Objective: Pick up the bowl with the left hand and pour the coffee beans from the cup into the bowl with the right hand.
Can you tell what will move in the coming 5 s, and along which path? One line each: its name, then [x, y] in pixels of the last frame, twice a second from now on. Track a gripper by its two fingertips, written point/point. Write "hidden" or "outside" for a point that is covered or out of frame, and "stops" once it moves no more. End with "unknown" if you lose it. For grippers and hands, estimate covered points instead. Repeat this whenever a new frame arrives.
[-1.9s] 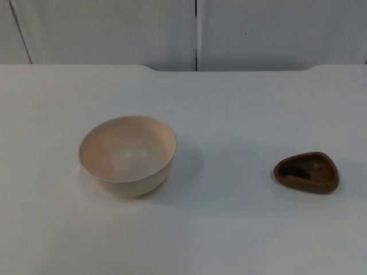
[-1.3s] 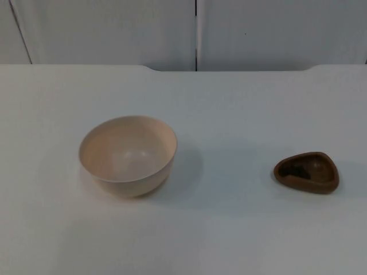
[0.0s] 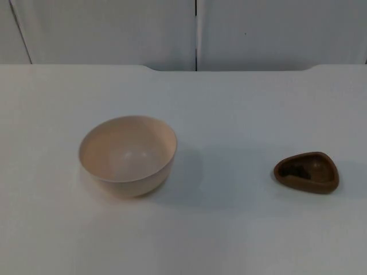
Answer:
beige bowl: [128, 156] [128, 156] [128, 156] [128, 156] [128, 156] [128, 156] [128, 156] [128, 156] [128, 156] [126, 153] [123, 147]
robot's left gripper: outside outside outside/[10, 11] [29, 84]/[88, 77] [47, 111]/[102, 104] [53, 127]/[106, 122] [55, 142]/[102, 131] [57, 149]/[102, 138] [52, 147]/[99, 141] [56, 148]/[97, 143] [69, 148]/[84, 147]

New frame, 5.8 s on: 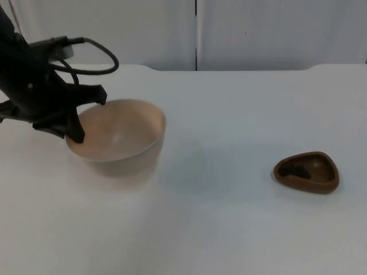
beige bowl: [116, 137] [149, 138] [181, 138] [195, 142] [186, 135] [180, 131] [182, 132] [183, 138] [185, 152] stops
robot's left gripper: [78, 135]/[78, 135] [99, 113]/[100, 113] [139, 126]/[139, 127] [156, 131]/[156, 131] [142, 108]/[143, 108] [138, 114]/[138, 114] [139, 114]/[140, 114] [140, 117]/[141, 117] [146, 137]/[147, 137] stops
robot's right gripper: outside outside outside outside outside outside outside outside outside outside [362, 56]/outside

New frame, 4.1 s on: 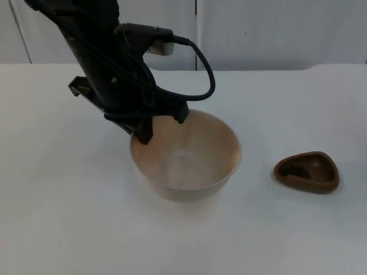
brown wooden cup: [307, 173] [307, 173] [307, 173] [307, 173] [307, 173] [307, 173] [307, 173] [307, 173] [307, 173] [310, 172] [313, 163]
coffee beans: [295, 171] [295, 171] [295, 171] [295, 171] [295, 171] [295, 171] [295, 171] [295, 171] [295, 171] [297, 171] [300, 163]
robot's right gripper: outside outside [357, 63]/outside [324, 108]/outside [309, 132]/[362, 130] [307, 157]/[359, 157] [311, 166]/[362, 164] [311, 167]/[354, 166] [313, 172]/[350, 172] [324, 173]/[338, 173] [328, 175]/[336, 174]

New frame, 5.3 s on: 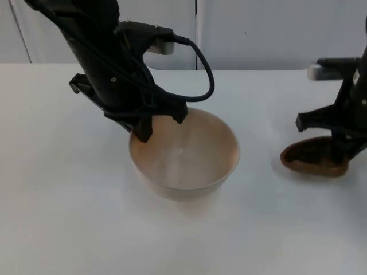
brown wooden cup: [315, 157] [339, 117] [366, 99] [349, 91] [306, 41] [287, 52] [284, 49] [278, 57] [273, 66] [268, 74] [258, 56]
coffee beans: [302, 156] [325, 118] [353, 101] [331, 96] [286, 49] [268, 61] [265, 60] [261, 67] [256, 75] [252, 82] [243, 67]
robot's right gripper: [335, 155]/[342, 155] [366, 107]/outside outside outside [312, 36]/[319, 33] [305, 44]/[312, 40] [299, 39]/[305, 35] [292, 42]/[299, 38] [289, 46]/[295, 42] [279, 57]/[285, 52] [272, 28]/[277, 22]

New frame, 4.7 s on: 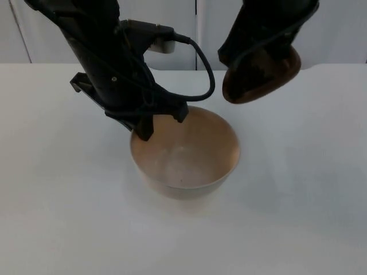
brown wooden cup: [261, 72] [256, 45] [245, 32] [242, 22] [242, 18] [241, 14] [239, 10] [235, 6] [231, 3] stops
coffee beans: [247, 81] [241, 58] [230, 47] [228, 40] [227, 37] [227, 34] [225, 32] [222, 30] [219, 27] [205, 123] [188, 176]
robot's right gripper: [271, 51]/[277, 45] [264, 22]/[268, 15] [248, 4]/outside outside outside outside outside outside outside stops

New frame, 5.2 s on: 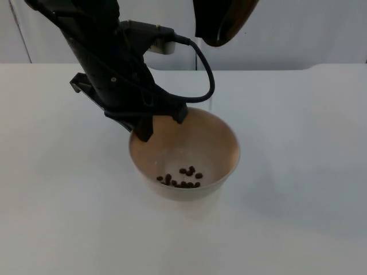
beige bowl: [185, 154] [184, 155] [184, 155] [184, 155] [184, 155] [178, 155] [163, 154] [149, 153] [135, 152] [127, 152] [127, 151]
brown wooden cup: [232, 5] [253, 38] [260, 45] [266, 42] [285, 36] [308, 46] [329, 80] [343, 111] [334, 130] [319, 148] [305, 157]
coffee beans: [181, 179] [179, 178] [180, 179] [181, 179] [180, 179] [174, 179] [162, 175] [150, 172] [139, 171] [132, 170] [132, 170]
robot's left gripper: [147, 134]/[147, 135] [146, 135]/[147, 136] [146, 135]/[147, 136] [146, 135]/[147, 136] [146, 136]/[147, 136] [145, 136]/[146, 136] [137, 127]/[138, 127] [107, 139]/[107, 139] [92, 144]/[92, 144] [92, 145]/[93, 145] [90, 146]/[96, 147]
robot's right gripper: outside [254, 8]/outside [277, 29]/[283, 24] [287, 35]/[293, 33] [294, 33]/[300, 31] [340, 29]/[347, 28] outside [366, 101]/outside [354, 130]/[360, 129] [335, 147]/[341, 147] [322, 154]/[328, 153]

